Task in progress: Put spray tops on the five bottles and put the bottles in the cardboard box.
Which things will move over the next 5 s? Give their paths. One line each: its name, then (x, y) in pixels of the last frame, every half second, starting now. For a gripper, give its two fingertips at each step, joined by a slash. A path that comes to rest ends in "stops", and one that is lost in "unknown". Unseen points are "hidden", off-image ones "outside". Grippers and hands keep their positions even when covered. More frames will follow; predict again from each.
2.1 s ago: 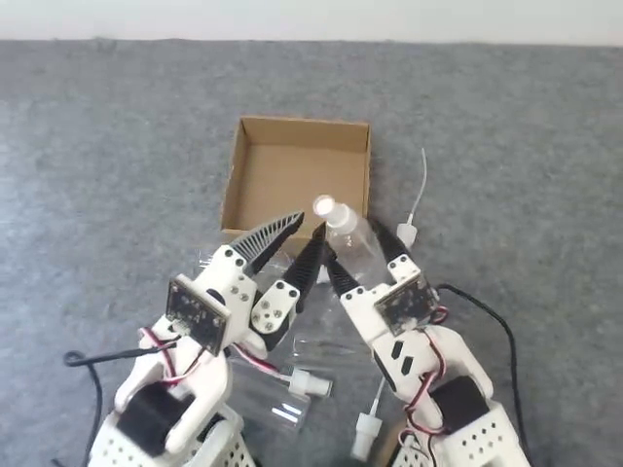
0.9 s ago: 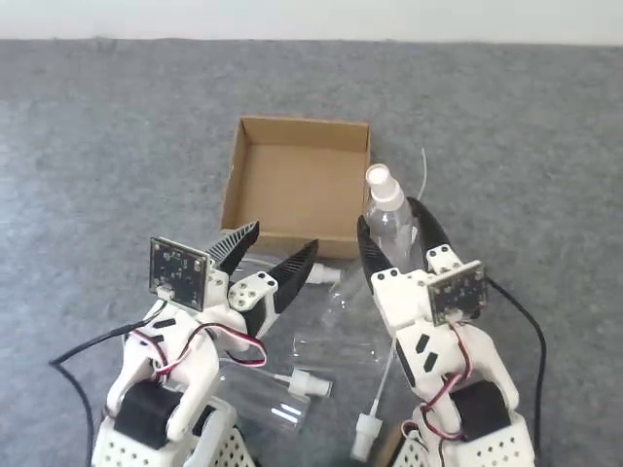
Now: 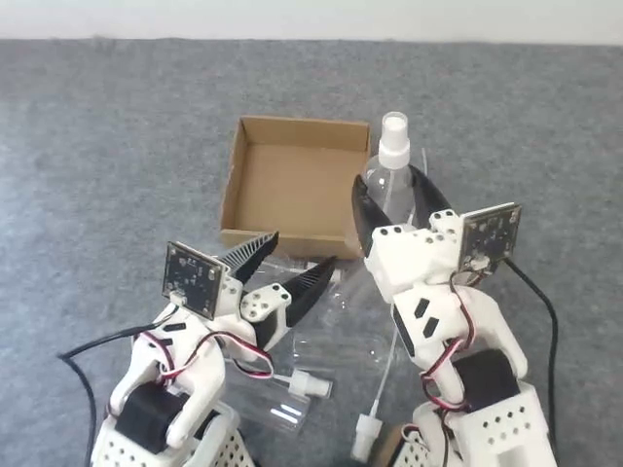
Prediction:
clear bottle with white spray top: (385, 189) (366, 193) (346, 210) (347, 207) (357, 201) (368, 191) (356, 170) (339, 134) (321, 107) (300, 101) (276, 113)
left gripper: (278, 233)/(336, 257) (286, 230)/(342, 253) (289, 227)/(341, 255) (276, 223)/(331, 245) (240, 215)/(297, 226) (183, 205)/(241, 200) (158, 204)/(216, 191) (144, 204)/(201, 187) (129, 202)/(185, 181) stops
right gripper: (357, 175)/(409, 164) (340, 181)/(391, 172) (325, 200)/(381, 190) (326, 202)/(386, 192) (335, 197)/(398, 191) (346, 185)/(407, 180) (331, 160)/(389, 149) (309, 121)/(361, 108) (291, 96)/(340, 88) (273, 94)/(319, 86) (251, 109)/(295, 98)

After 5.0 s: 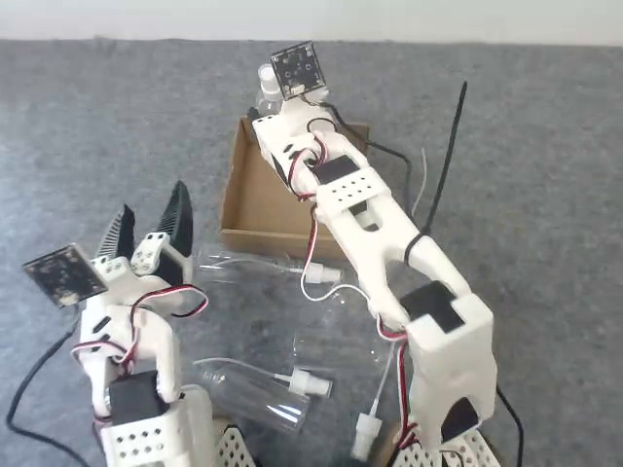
clear bottle with white spray top: (276, 113) (267, 120) (264, 120) (263, 122) stops
right gripper: (251, 109)/(295, 98) (243, 117)/(287, 105) (240, 119)/(284, 107) (241, 119)/(286, 110) (242, 126)/(296, 117) (244, 133)/(305, 125) (251, 146)/(306, 134) (263, 158)/(312, 142) (279, 168)/(325, 149) (297, 182)/(344, 161) (314, 200)/(362, 180)

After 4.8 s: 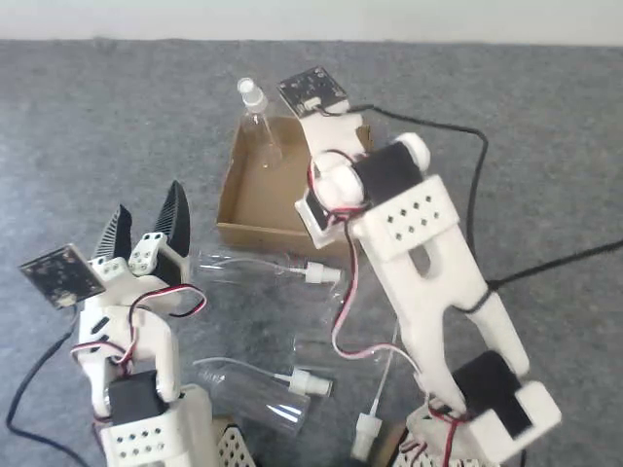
clear uncapped bottle: (359, 281) (359, 281) (359, 281) (360, 281) (362, 282) (364, 283) (397, 297) (432, 306) (435, 302) (471, 290) (501, 282)
white spray top with tube: (377, 400) (377, 400) (377, 400) (377, 400) (377, 400) (377, 400) (387, 406) (392, 411) stops
right gripper: (309, 193)/(357, 171) (322, 211)/(370, 192) (335, 230)/(382, 213) (346, 247)/(393, 232) (348, 255)/(394, 243) (350, 262)/(395, 254) (376, 276)/(421, 270) (408, 289)/(454, 283) (414, 283)/(461, 280) (452, 265)/(497, 272) (485, 261)/(525, 278)

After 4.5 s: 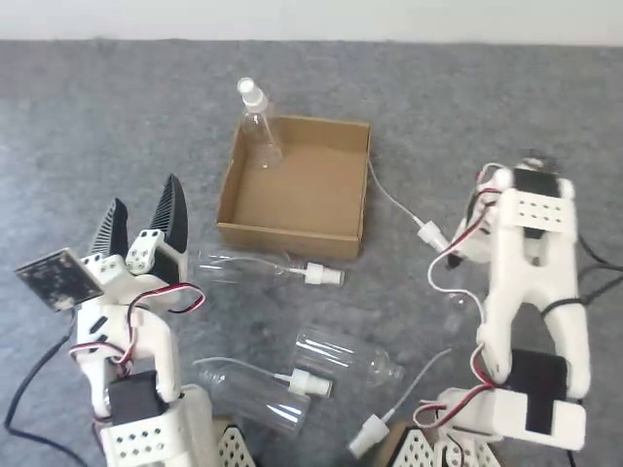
clear uncapped bottle: (471, 290) (501, 282) (530, 275) (547, 271) (546, 271) (544, 271) (543, 271) (543, 271) (538, 271) (533, 272) (541, 269)
right gripper: (452, 265)/(497, 272) (485, 261)/(525, 278) (518, 258)/(554, 283) (537, 255)/(569, 285) (532, 253)/(566, 282) (527, 251)/(562, 279) (519, 259)/(565, 270) (517, 277)/(559, 252) (513, 280)/(547, 242) (508, 288)/(535, 243) (510, 290)/(534, 243)

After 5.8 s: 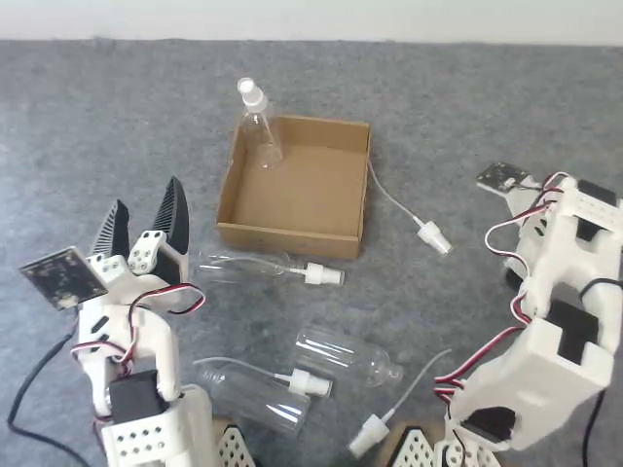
right gripper: (514, 286)/(551, 247) (512, 285)/(550, 246) (512, 287)/(548, 244) (519, 290)/(549, 246) (522, 292)/(549, 247) (518, 290)/(545, 247) (514, 291)/(541, 247) (508, 276)/(541, 240) (491, 240)/(533, 219) (447, 228)/(495, 216) (386, 242)/(436, 226)

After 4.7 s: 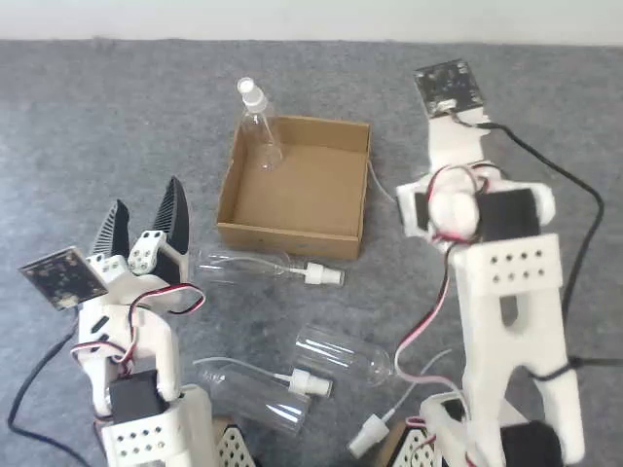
clear uncapped bottle: hidden hidden (349, 260) (330, 222) (328, 176) (325, 175) (321, 175) (319, 188) (318, 202) stops
left gripper: (119, 199)/(174, 176) (125, 198)/(181, 176) (129, 197)/(186, 176) (147, 198)/(206, 181) (174, 208)/(246, 198) (206, 217)/(282, 222) (230, 224)/(303, 240) (226, 219)/(299, 233) (222, 215)/(295, 226) (232, 216)/(303, 232) (230, 218)/(302, 233)
right gripper: (423, 231)/(474, 222) (361, 250)/(410, 229) (311, 246)/(361, 222) (291, 209)/(342, 186) (287, 155)/(332, 133) (293, 136)/(338, 125) (292, 135)/(335, 124) (291, 150)/(335, 139) (289, 164)/(336, 155) (290, 172)/(337, 162) (289, 179)/(331, 167)

